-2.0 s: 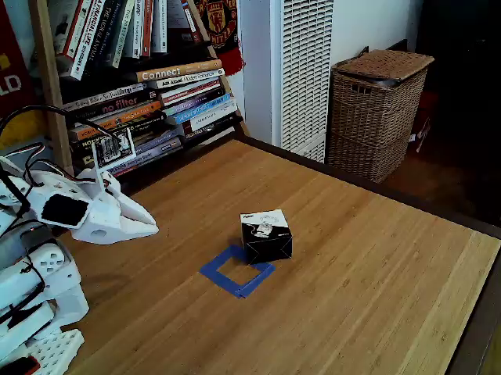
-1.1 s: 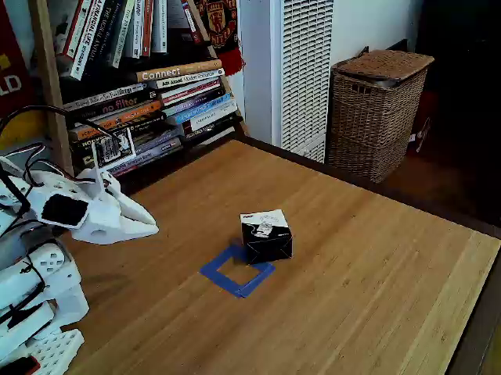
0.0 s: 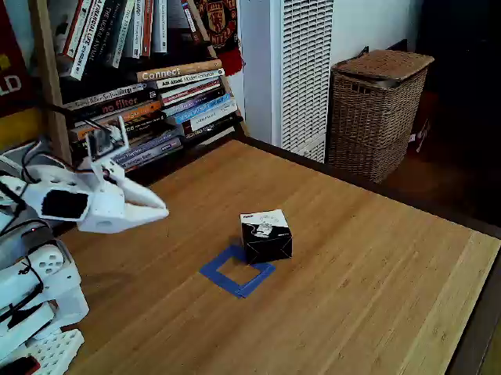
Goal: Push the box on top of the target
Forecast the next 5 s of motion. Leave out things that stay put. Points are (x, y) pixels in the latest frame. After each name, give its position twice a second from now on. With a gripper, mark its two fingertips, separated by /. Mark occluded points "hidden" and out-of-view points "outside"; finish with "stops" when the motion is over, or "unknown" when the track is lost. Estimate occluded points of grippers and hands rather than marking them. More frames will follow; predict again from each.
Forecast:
black and white box: (266, 237) (266, 237) (266, 237) (266, 237) (266, 237) (266, 237) (266, 237) (266, 237) (266, 237) (260, 238) (253, 239)
gripper: (170, 207)/(170, 208) (178, 182)/(178, 182) (239, 144)/(239, 144) (293, 161)/(293, 162) (315, 185)/(315, 185) (318, 196)/(318, 196) (309, 206)/(309, 206) (303, 214)/(303, 214) (306, 225)/(307, 225) (303, 236)/(303, 236) (293, 248)/(294, 248)

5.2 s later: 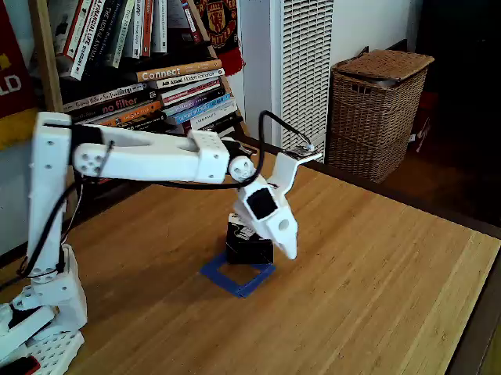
gripper: (290, 253)/(290, 253) (279, 257)/(279, 257) (301, 238)/(301, 238) (284, 246)/(284, 246) (267, 255)/(267, 255) (274, 243)/(275, 243) (290, 199)/(291, 199) (272, 193)/(272, 193) (260, 206)/(260, 206) (247, 216)/(247, 216) (248, 208)/(248, 208)

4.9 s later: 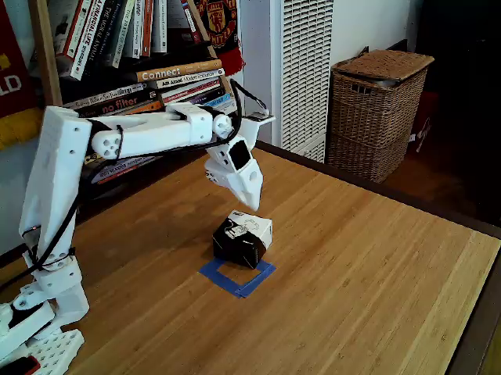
gripper: (252, 208)/(252, 208) (235, 212)/(235, 212) (221, 212)/(221, 212) (224, 220)/(224, 220) (233, 217)/(234, 217) (228, 224)/(228, 224) (216, 231)/(216, 231) (219, 234)/(220, 234) (218, 225)/(218, 225) (243, 174)/(244, 174) (285, 189)/(285, 189)

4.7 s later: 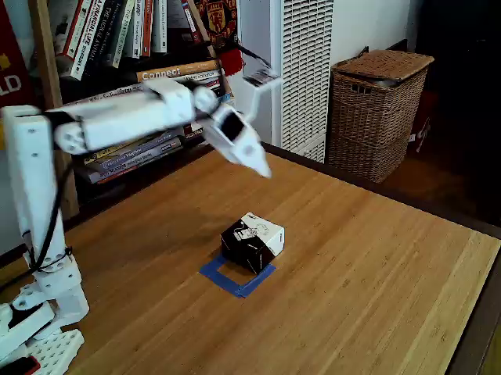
black and white box: (252, 242) (252, 242) (252, 242) (252, 242) (249, 244) (244, 247) (240, 250) (237, 252) stops
gripper: (265, 172)/(265, 173) (287, 196)/(287, 196) (289, 220)/(289, 220) (283, 226)/(283, 226) (271, 228)/(271, 228) (263, 231)/(263, 231) (256, 228)/(256, 228) (250, 234)/(251, 234) (251, 229)/(251, 229) (260, 235)/(260, 235) (263, 239)/(263, 239)

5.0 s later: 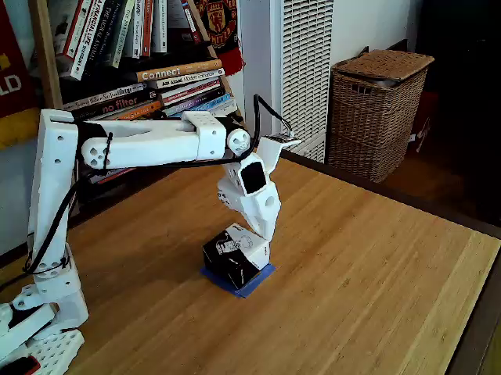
gripper: (263, 239)/(263, 239) (255, 235)/(255, 235) (248, 238)/(248, 238) (250, 242)/(251, 242) (276, 212)/(276, 212) (265, 185)/(265, 185) (232, 170)/(232, 171) (224, 161)/(224, 161) (203, 186)/(203, 186) (184, 202)/(184, 203) (173, 217)/(173, 217)

